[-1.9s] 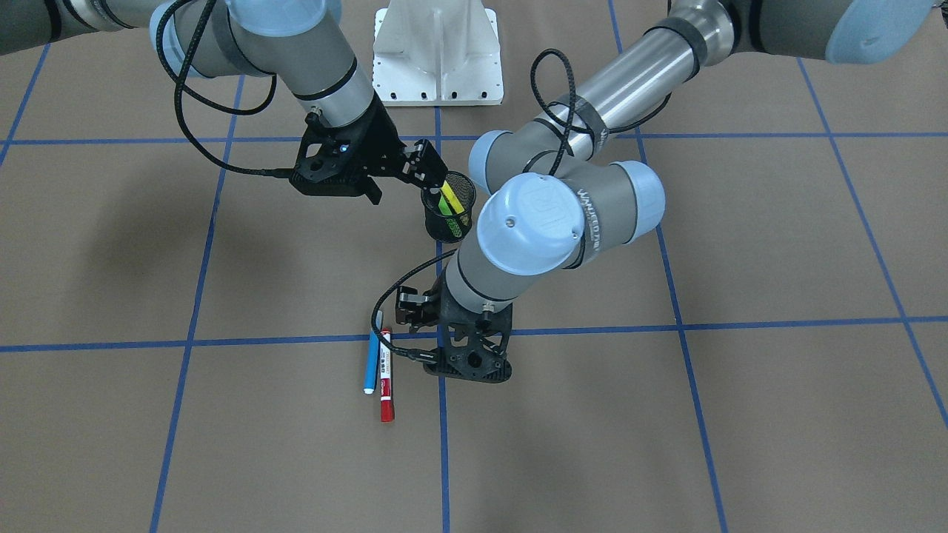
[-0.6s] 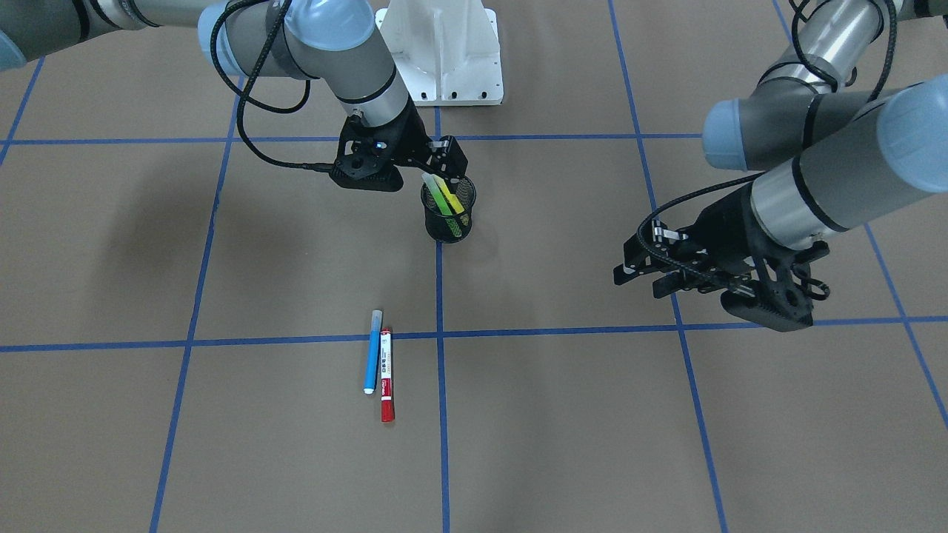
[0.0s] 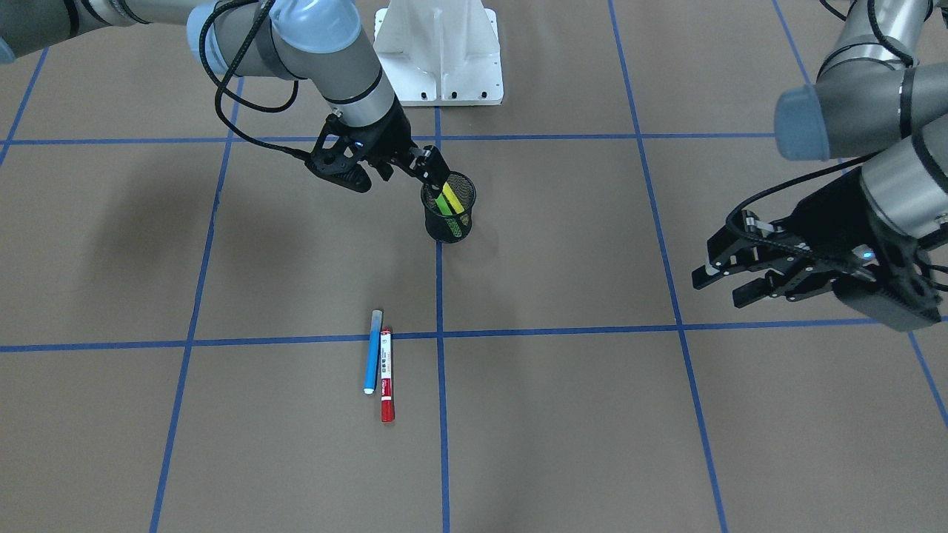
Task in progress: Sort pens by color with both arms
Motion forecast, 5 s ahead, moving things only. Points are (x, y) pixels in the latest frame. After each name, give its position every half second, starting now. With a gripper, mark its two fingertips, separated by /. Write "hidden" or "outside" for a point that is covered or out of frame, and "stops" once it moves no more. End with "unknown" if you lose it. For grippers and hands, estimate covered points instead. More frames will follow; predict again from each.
robot's left gripper: (732, 300)/(694, 283) (781, 299)/(743, 280) (786, 301)/(746, 282) stops
robot's right gripper: (436, 195)/(391, 179) (441, 197)/(401, 181) (438, 201)/(406, 182) (436, 200)/(413, 179) (432, 196)/(415, 176) (429, 195)/(414, 178) (435, 190)/(422, 174) stops

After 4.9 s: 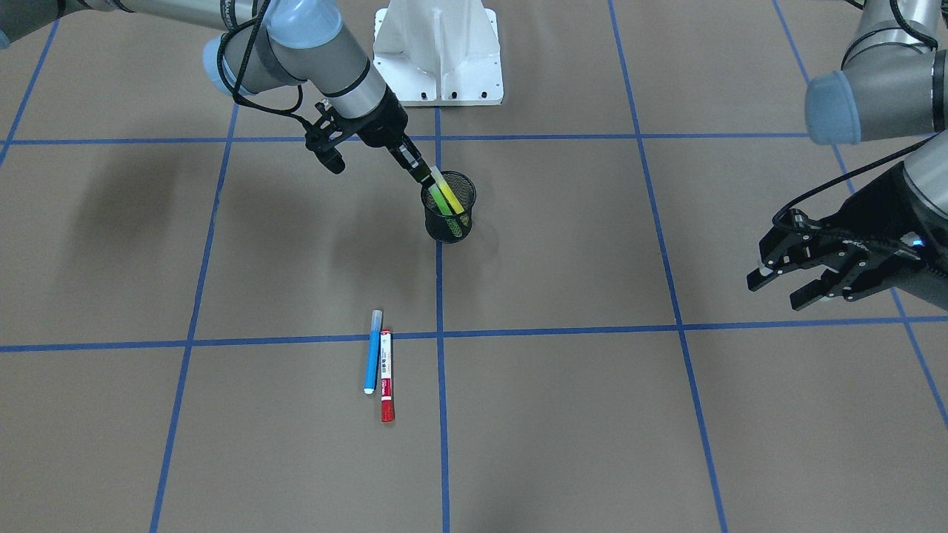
green highlighter pen: (443, 206) (445, 201) (444, 197) (437, 196) (429, 195) (420, 212) (409, 255) (398, 298) (399, 330) (410, 355) (419, 372)
robot's left gripper: (791, 304)/(750, 286) (790, 304)/(749, 286) (790, 304)/(750, 287) (784, 304)/(744, 286) (767, 304)/(727, 287) (744, 304)/(705, 287) (727, 302)/(688, 286) (725, 288)/(686, 272) (726, 280)/(688, 263) (726, 275)/(688, 259) (724, 269)/(687, 252)
robot's right gripper: (430, 187)/(424, 180) (430, 185)/(425, 180) (430, 186)/(426, 180) (423, 190)/(419, 184) (410, 184)/(406, 178) (396, 171)/(393, 165) (378, 184)/(374, 177) (367, 263)/(365, 255) (407, 318)/(405, 309) (419, 349)/(417, 340) (417, 356)/(415, 348)

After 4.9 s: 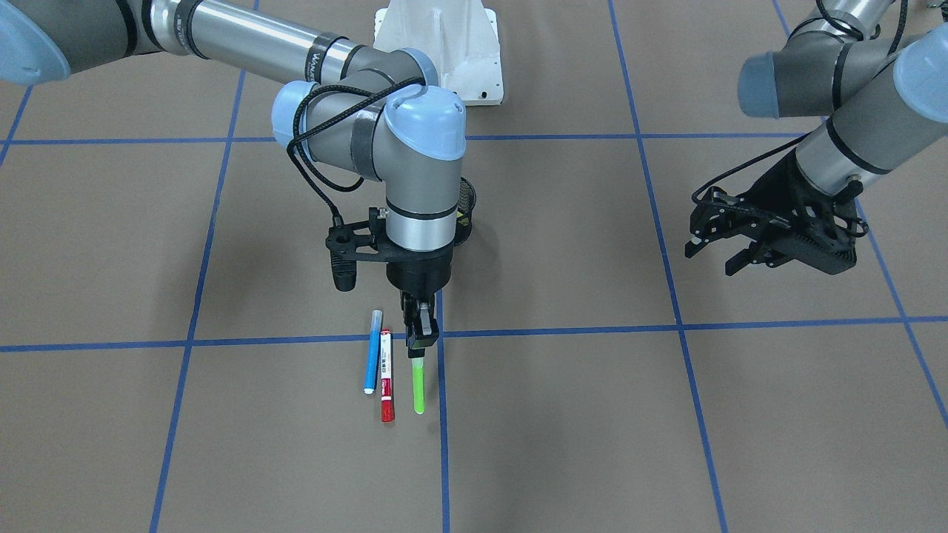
robot's left gripper: (725, 270)/(687, 254) (724, 268)/(686, 251) (724, 268)/(686, 251) (720, 267)/(682, 250) (679, 252)/(642, 236) (622, 226)/(586, 214) (564, 179)/(528, 178) (525, 132)/(494, 144) (503, 127)/(480, 148) (492, 141)/(476, 171) (469, 180)/(457, 212)
robot's right gripper: (416, 357)/(414, 348) (422, 353)/(419, 345) (427, 350)/(423, 340) (433, 343)/(419, 317) (405, 306)/(382, 286) (366, 272)/(333, 258) (319, 272)/(279, 264) (305, 269)/(255, 265) (296, 264)/(226, 269) (288, 262)/(218, 269) (281, 258)/(211, 273)

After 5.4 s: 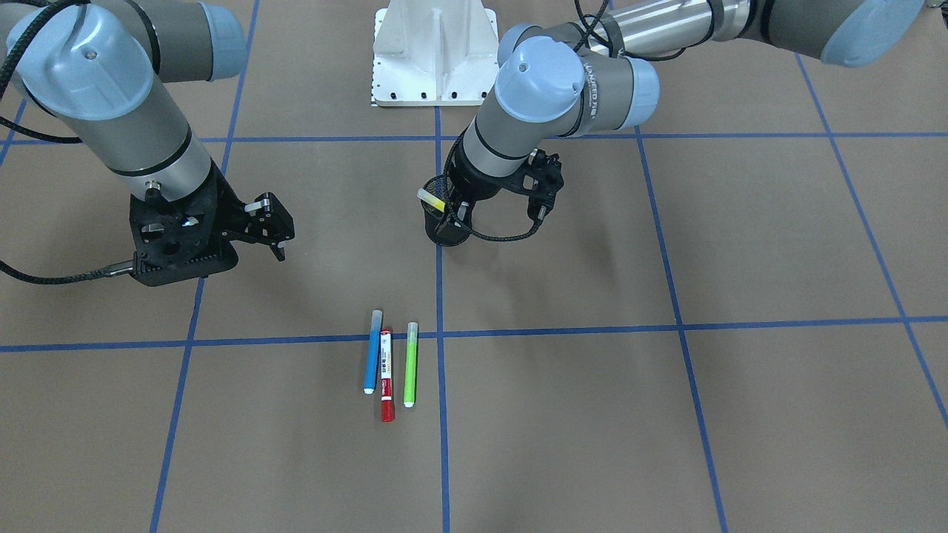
robot's left gripper: (450, 200)/(440, 234) (434, 204)/(427, 238) (427, 192)/(421, 225) (433, 178)/(426, 210) (431, 175)/(424, 207) (427, 176)/(420, 204) (425, 181)/(419, 205) (422, 185)/(418, 204) (422, 191)/(418, 206) (418, 193)/(416, 202) (411, 181)/(408, 189)

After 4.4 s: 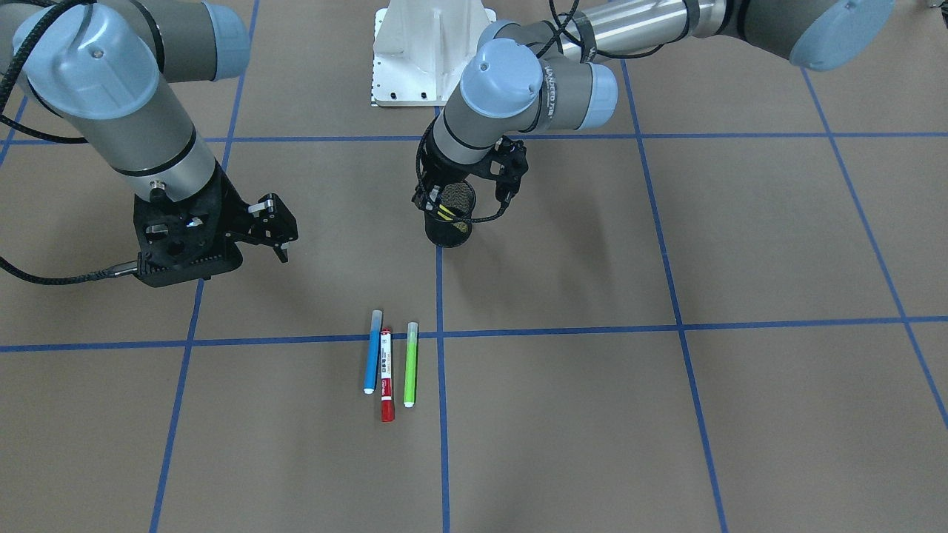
yellow highlighter pen: (444, 210) (434, 198) (423, 185) (421, 191) (432, 223) (457, 290) (483, 357) (479, 386) (464, 386) (453, 377) (441, 368)
robot's left gripper: (419, 193)/(416, 203) (412, 183)/(410, 191) (402, 157)/(399, 165) (390, 149)/(385, 156) (414, 180)/(406, 185) (454, 236)/(445, 239) (486, 318)/(475, 318) (488, 352)/(477, 351) (466, 335)/(455, 334) (449, 325)/(439, 324) (448, 327)/(433, 324)
robot's right gripper: (283, 259)/(212, 275) (283, 257)/(213, 274) (283, 255)/(212, 272) (279, 257)/(209, 272) (271, 258)/(200, 271) (266, 258)/(195, 269) (259, 262)/(187, 272) (257, 264)/(185, 273) (257, 268)/(185, 276) stops

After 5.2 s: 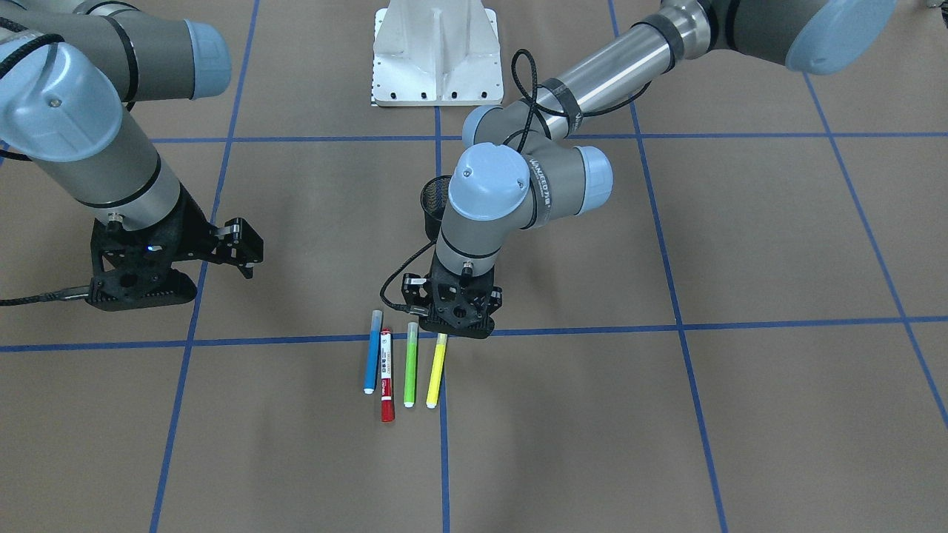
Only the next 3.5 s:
robot's left gripper: (454, 327)/(428, 323) (516, 328)/(479, 321) (644, 323)/(605, 312) (824, 301)/(784, 286) (923, 271)/(886, 259) outside/(945, 241) outside outside
robot's right gripper: (248, 274)/(175, 282) (198, 303)/(123, 312) (96, 346)/(17, 358) (2, 353)/outside outside outside outside outside

